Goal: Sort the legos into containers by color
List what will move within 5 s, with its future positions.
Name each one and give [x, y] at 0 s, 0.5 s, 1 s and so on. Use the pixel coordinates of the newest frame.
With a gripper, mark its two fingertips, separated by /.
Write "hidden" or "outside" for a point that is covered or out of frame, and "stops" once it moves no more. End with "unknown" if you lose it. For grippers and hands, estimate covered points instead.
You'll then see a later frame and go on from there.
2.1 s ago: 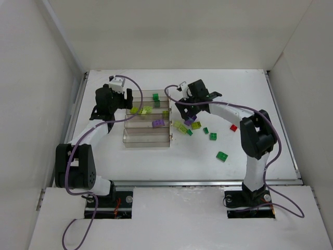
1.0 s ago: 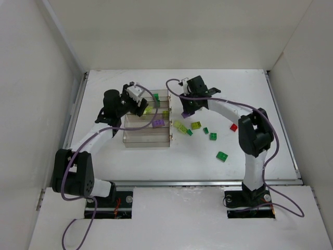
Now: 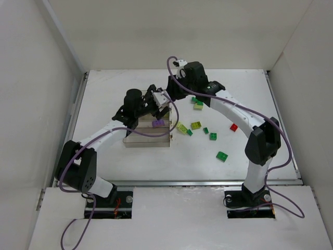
purple square brick: hidden hidden [175, 91] [174, 94] [173, 98] hidden hidden [162, 124] stops
robot's left gripper: [162, 94]/[170, 108] [163, 98]/[167, 103] [156, 101]/[159, 106] [145, 112]/[149, 116] [141, 112]/[150, 122] [113, 107]/[127, 107] [111, 107]/[125, 105] [114, 103]/[128, 103] [118, 103]/[132, 105] stops
robot's right gripper: [163, 96]/[168, 94] [161, 98]/[166, 96] [162, 96]/[166, 94] [169, 89]/[174, 87] [168, 95]/[173, 93] [157, 114]/[160, 110] [150, 124]/[156, 111] [173, 86]/[188, 81] [223, 119]/[238, 127] [230, 124]/[241, 131] [230, 123]/[239, 128]

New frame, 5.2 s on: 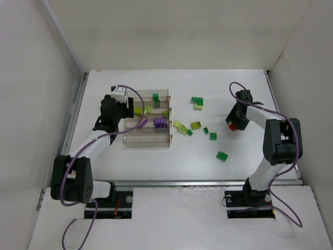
red brick: [233, 127] [225, 119] hidden hidden hidden [159, 137] stops
lime brick: [196, 126] [196, 126] [196, 126] [196, 126] hidden hidden [196, 126] [196, 126] [196, 126] [195, 121] [165, 106]
robot's left gripper: [118, 104]/[132, 106] [117, 103]/[131, 104] [105, 105]/[120, 103] [105, 105]/[120, 103] [106, 106]/[120, 104] [107, 106]/[121, 104] [107, 108]/[122, 106] stops
robot's right gripper: [229, 124]/[237, 128] [222, 117]/[228, 119] [153, 127]/[157, 122] [157, 135]/[159, 129] [158, 141]/[160, 135] [154, 134]/[160, 123] [188, 105]/[199, 103] [190, 122]/[203, 121] [191, 125]/[199, 124] [190, 120]/[198, 119] [156, 95]/[164, 93]

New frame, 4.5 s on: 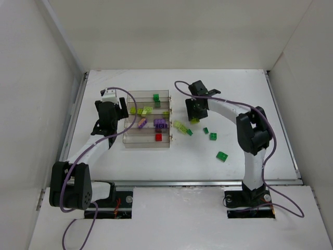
lime brick: [195, 120] [164, 105] [156, 109] [155, 114] stops
pale lime brick: hidden [198, 107] [198, 107] [198, 107] [198, 107] [198, 106] [197, 105] [192, 100] [172, 93] [169, 94] [168, 94]
long green brick: hidden hidden hidden [197, 99] [197, 99] [196, 99] [194, 99] [187, 92] [167, 83] [163, 85] [163, 84]
robot's left gripper: [108, 108]/[123, 106] [108, 108]/[123, 107] [108, 110]/[123, 108] [108, 110]/[123, 108] [109, 109]/[124, 108] [109, 110]/[124, 108] [110, 109]/[125, 108] [125, 103]/[139, 108] [157, 90]/[166, 103] [160, 88]/[170, 99] [164, 90]/[167, 94]
robot's right gripper: [190, 120]/[198, 119] [156, 95]/[164, 93] [151, 106]/[162, 103] [161, 101]/[175, 99] [195, 103]/[210, 104] [192, 103]/[206, 103] [195, 102]/[201, 102] [193, 93]/[199, 93] [169, 87]/[174, 87] [164, 89]/[169, 89] [163, 89]/[168, 89]

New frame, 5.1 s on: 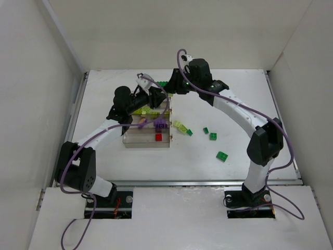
pale lime brick: [168, 94] [164, 101] [153, 97] [142, 103] [138, 110] stops
long green brick: [163, 84] [166, 82] [173, 80] [176, 84] [177, 87] [174, 91] [168, 95] [164, 92] [154, 91] hidden hidden
robot's left gripper: [164, 90]/[168, 94] [163, 98]/[166, 102] [151, 100]/[155, 103] [139, 95]/[143, 98] [137, 100]/[146, 107] [142, 92]/[149, 103] [163, 89]/[165, 102] [164, 95]/[164, 98] [144, 86]/[146, 88] [138, 92]/[144, 98] [140, 84]/[147, 97]
robot's right gripper: [163, 89]/[168, 89] [168, 86]/[173, 86] [175, 80]/[180, 81] [178, 88]/[183, 88] [178, 91]/[183, 90] [179, 95]/[183, 94] [169, 100]/[173, 98] [168, 102]/[172, 100] [170, 107]/[174, 106] [171, 107]/[175, 105] [174, 102]/[179, 101]

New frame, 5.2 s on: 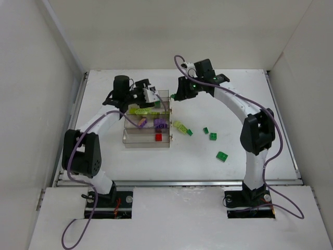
green brick: [174, 97] [169, 99] [164, 100] [158, 100] [153, 99] [144, 100] [147, 105] stops
small green brick: [206, 130] [206, 130] [206, 130] [206, 130] [206, 130] [206, 130] [206, 130] [205, 130] [201, 124] [166, 82] [147, 99]
robot's left gripper: [151, 85]/[154, 99] [169, 90]/[168, 102] [168, 96]/[167, 107] [167, 99]/[167, 102] [153, 98]/[154, 100] [141, 93]/[144, 98] [138, 84]/[146, 95] [138, 82]/[148, 92] [135, 82]/[146, 91] [124, 86]/[136, 93] [122, 86]/[135, 93]
robot's right gripper: [174, 99]/[178, 98] [168, 103]/[172, 102] [167, 104]/[170, 103] [164, 106]/[171, 103] [175, 99]/[187, 99] [177, 97]/[191, 98] [193, 107]/[209, 107] [203, 129]/[212, 128] [203, 127]/[205, 127] [164, 77]/[166, 77] [148, 92]/[160, 89]

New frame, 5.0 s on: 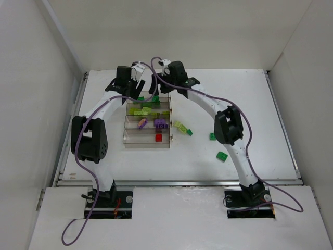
green square brick: [213, 136] [213, 136] [213, 136] [208, 128] [200, 115] hidden [151, 98] stops
larger green square brick: [222, 156] [222, 156] [222, 156] [222, 156] [222, 156] [222, 156] [222, 156] [222, 156] [222, 156] [222, 156] [215, 147]
robot's left gripper: [122, 86]/[135, 93] [119, 85]/[137, 91] [113, 75]/[131, 82] [114, 77]/[131, 84] [120, 83]/[138, 90] [124, 87]/[142, 94] [124, 87]/[142, 93] [123, 89]/[141, 92] [121, 89]/[140, 92] stops
robot's right gripper: [149, 92]/[160, 89] [176, 92]/[192, 89] [210, 136]/[226, 139] [211, 135]/[216, 136] [172, 86]/[177, 86] [150, 93]/[161, 92] [174, 97]/[190, 97] [213, 147]/[231, 153] [214, 153]/[231, 159] [217, 155]/[226, 159] [210, 146]/[219, 148]

